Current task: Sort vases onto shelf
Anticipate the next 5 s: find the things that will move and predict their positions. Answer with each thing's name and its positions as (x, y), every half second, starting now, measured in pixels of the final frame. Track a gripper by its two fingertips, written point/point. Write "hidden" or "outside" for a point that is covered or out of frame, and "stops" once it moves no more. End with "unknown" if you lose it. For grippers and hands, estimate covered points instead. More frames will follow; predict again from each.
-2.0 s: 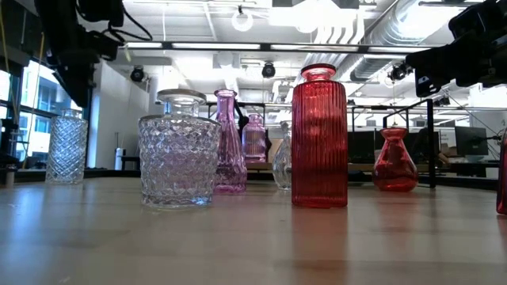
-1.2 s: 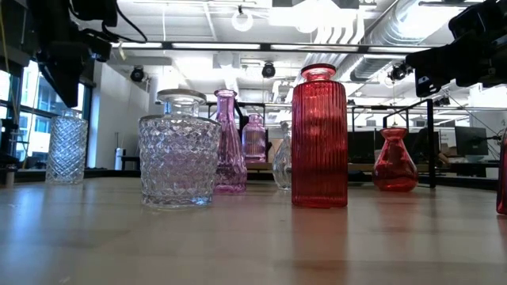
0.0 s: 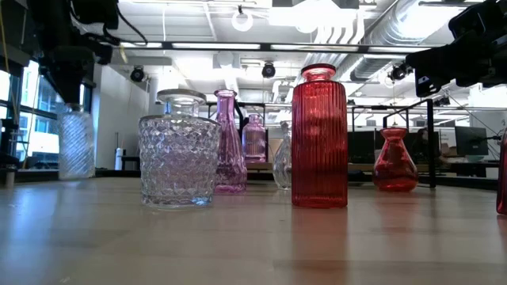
tall clear textured vase: (76, 143) (120, 100) (174, 62) (224, 56) (251, 79) (278, 102) (280, 116) (268, 123) (268, 131) stops
robot's left gripper: (77, 109)/(78, 109) (116, 72)/(117, 71) (159, 39)/(160, 38) (222, 23)/(223, 22) (274, 50)/(275, 50) (285, 80)/(286, 80) (268, 91)/(268, 91) (264, 95)/(264, 95) (264, 105)/(264, 105) stops

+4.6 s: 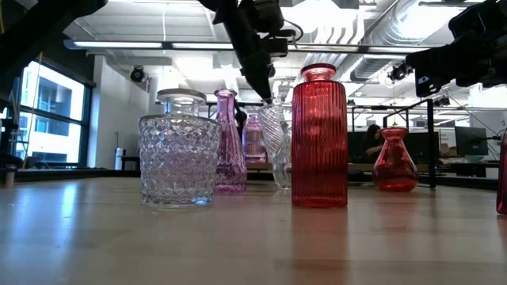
tall clear textured vase: (273, 131) (268, 132) (264, 133) (262, 133) (261, 133) (259, 132) (268, 120) (257, 120) (259, 129) (260, 133) (261, 134)
robot's left gripper: (269, 103)/(269, 103) (266, 104)/(267, 104) (261, 106)/(261, 106) (260, 106)/(260, 106) (259, 106)/(259, 106) (255, 107)/(256, 107) (263, 94)/(263, 94) (254, 94)/(254, 94) (255, 108)/(255, 108) (258, 107)/(259, 107) (260, 106)/(261, 106)

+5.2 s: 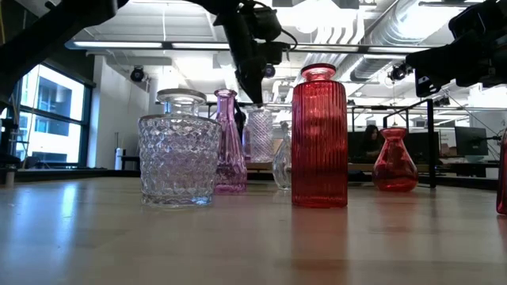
robot's left gripper: (259, 106)/(260, 106) (256, 106)/(257, 106) (262, 98)/(263, 97) (251, 95)/(252, 94) (251, 101)/(251, 101) (252, 111)/(252, 111) (255, 114)/(255, 114) (250, 114)/(250, 114) (253, 108)/(253, 108) (245, 67)/(245, 67) (226, 36)/(226, 36)

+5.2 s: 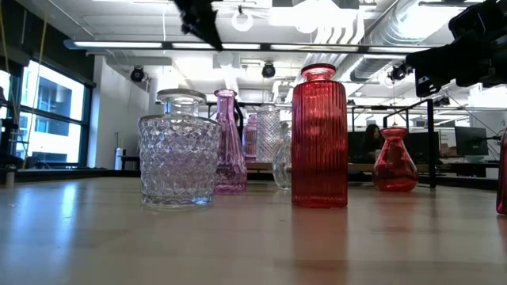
robot's left gripper: (221, 51)/(221, 51) (205, 47)/(205, 47) (203, 70)/(203, 70) (213, 57)/(213, 57) (214, 59)/(214, 59) (215, 54)/(215, 54) (214, 58)/(214, 58) (212, 63)/(212, 63) stops
robot's right gripper: (409, 60)/(409, 60) (409, 61)/(409, 61) (408, 58)/(408, 58) (397, 28)/(397, 28) (385, 24)/(385, 24) (305, 4)/(305, 4) (266, 62)/(266, 62) (264, 91)/(266, 92) (269, 94)/(273, 97) (259, 79)/(257, 84) (244, 96)/(244, 96)

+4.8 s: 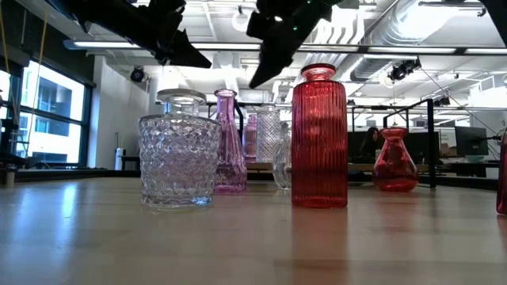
tall clear textured vase: (268, 134) (268, 134) (268, 134) (271, 134) (273, 135) (276, 135) (278, 136) stops
robot's right gripper: (250, 87)/(250, 87) (247, 113)/(247, 113) (253, 116)/(253, 116) (259, 119)/(259, 119) (266, 122)/(266, 122) (270, 124)/(270, 124) (273, 124)/(273, 124) (275, 124)/(275, 124) (274, 123)/(274, 123) (273, 123)/(273, 123) (268, 122)/(268, 122)

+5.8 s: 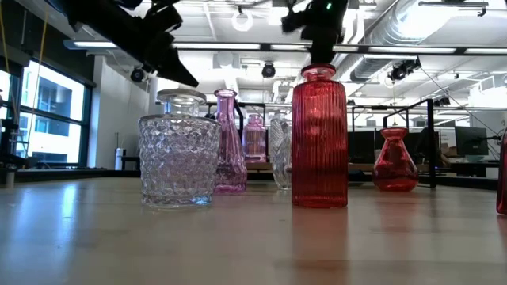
robot's left gripper: (198, 85)/(198, 85) (184, 84)/(184, 84) (183, 75)/(183, 75) (185, 86)/(185, 86) (187, 125)/(190, 125) (183, 141)/(186, 140) (183, 146)/(186, 144) (184, 146)/(187, 144) (183, 142)/(186, 139) (185, 150)/(187, 148) (188, 151)/(188, 151)
robot's right gripper: (314, 83)/(314, 83) (336, 68)/(336, 68) (324, 48)/(324, 48) (317, 37)/(317, 37) (325, 48)/(325, 48) stops

